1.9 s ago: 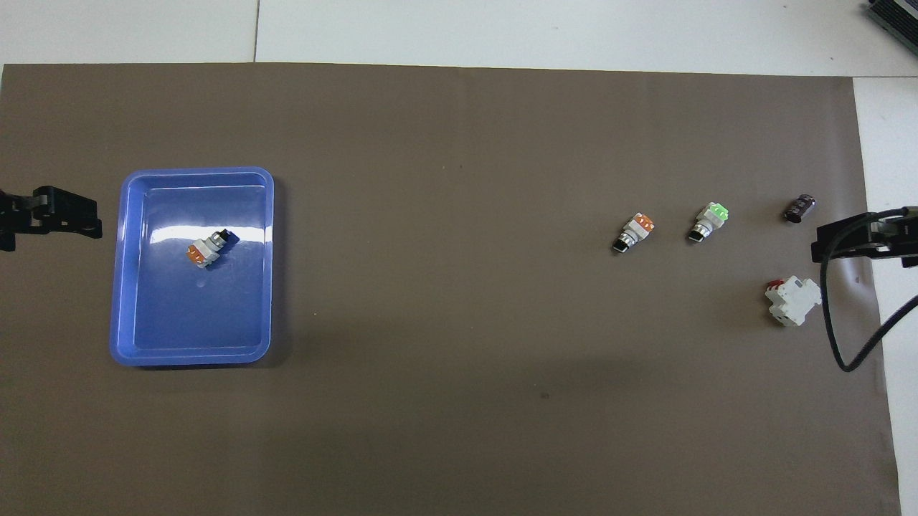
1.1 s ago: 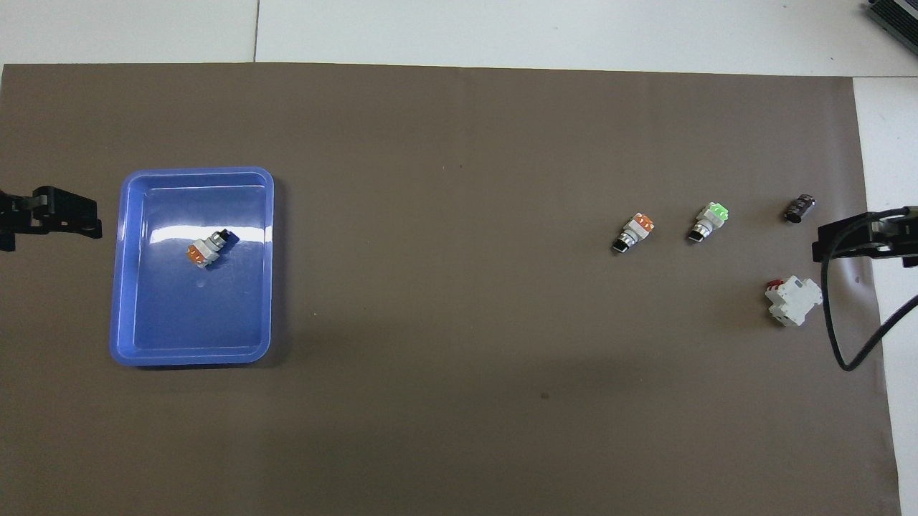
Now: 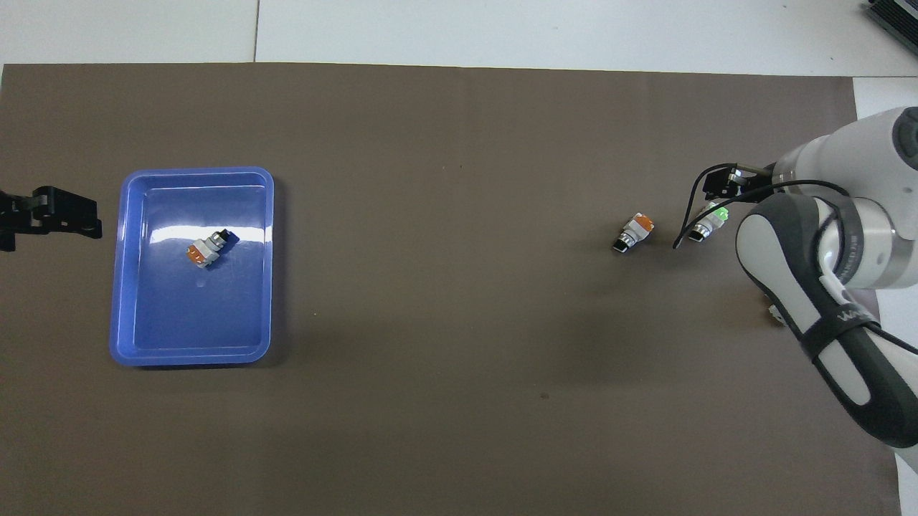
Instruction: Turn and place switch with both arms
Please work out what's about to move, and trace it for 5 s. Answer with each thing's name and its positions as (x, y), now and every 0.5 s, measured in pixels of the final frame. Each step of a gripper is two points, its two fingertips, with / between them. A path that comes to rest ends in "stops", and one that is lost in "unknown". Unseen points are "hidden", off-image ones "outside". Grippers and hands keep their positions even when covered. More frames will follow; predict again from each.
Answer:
white rotary switch with green block: (709, 222) (709, 222) (709, 222) (708, 220) (698, 217) (603, 215) (467, 205) (373, 229) (343, 253) stops
robot's left gripper: (90, 229)/(7, 241) (90, 229)/(7, 241) (90, 229)/(7, 241) (90, 229)/(7, 241) (90, 229)/(7, 241) (90, 229)/(7, 241) (102, 229)/(19, 240) (157, 232)/(75, 235) (231, 211)/(179, 242) (268, 203)/(245, 252) (299, 216)/(287, 256)
robot's right gripper: (758, 213)/(706, 196) (734, 228)/(689, 207) (729, 229)/(687, 208) (722, 224)/(703, 214) (691, 224)/(673, 207) (569, 237)/(559, 211) (441, 239)/(439, 207) (363, 250)/(362, 216) (345, 268)/(342, 234) stops

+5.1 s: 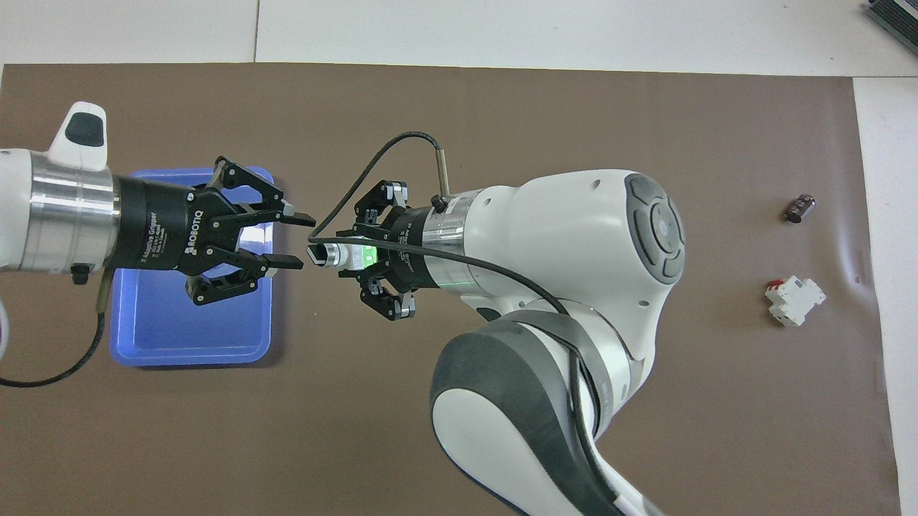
white rotary switch with green block: (343, 255) (343, 255) (345, 254) (348, 254) (349, 255) (351, 259) (353, 266) (352, 272) (350, 274) (314, 275) (213, 272)
robot's left gripper: (307, 219)/(295, 259) (318, 233)/(310, 260) (318, 242)/(315, 252) (322, 244)/(319, 252) (325, 246)/(320, 252) (328, 251)/(323, 252) (332, 259)/(327, 256) (331, 270)/(326, 266) (330, 272)/(325, 268) (316, 289)/(311, 285) (194, 270)/(189, 267)
robot's right gripper: (343, 271)/(341, 237) (343, 271)/(341, 238) (346, 269)/(344, 236) (349, 271)/(347, 237) (350, 271)/(348, 238) (351, 274)/(349, 241) (355, 279)/(352, 245) (355, 288)/(351, 255) (354, 290)/(350, 255) (362, 304)/(354, 226) (441, 295)/(403, 227)

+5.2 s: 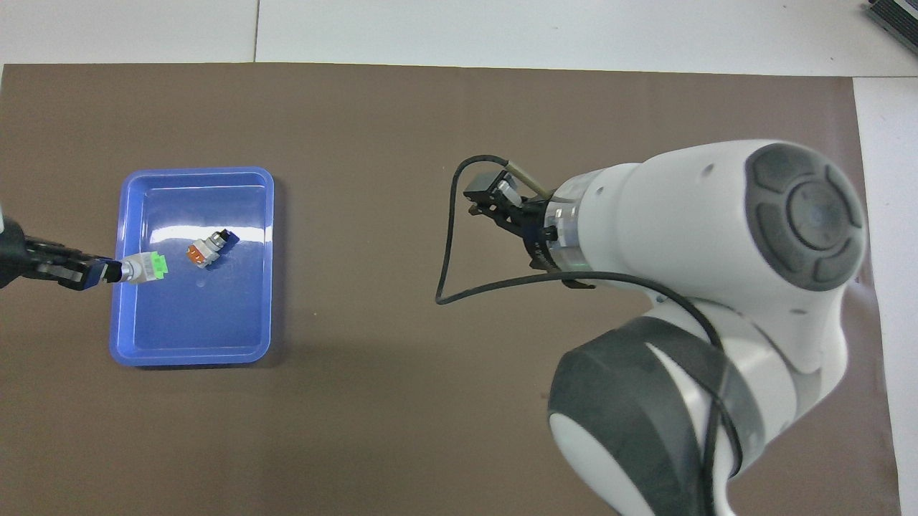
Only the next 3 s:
white rotary switch with green block: (136, 268) (125, 264) (148, 259) (164, 240) (174, 225) stops
robot's left gripper: (114, 269)/(108, 266) (109, 267)/(103, 266) (125, 263)/(119, 262) (135, 228)/(85, 221) (179, 219)/(111, 212) (118, 232)/(34, 229) (115, 220)/(30, 219)
robot's right gripper: (525, 261)/(471, 210) (699, 183)/(632, 163) (791, 208)/(714, 196) (829, 219)/(750, 208) (908, 253)/(823, 238) outside/(846, 243) outside/(839, 257)

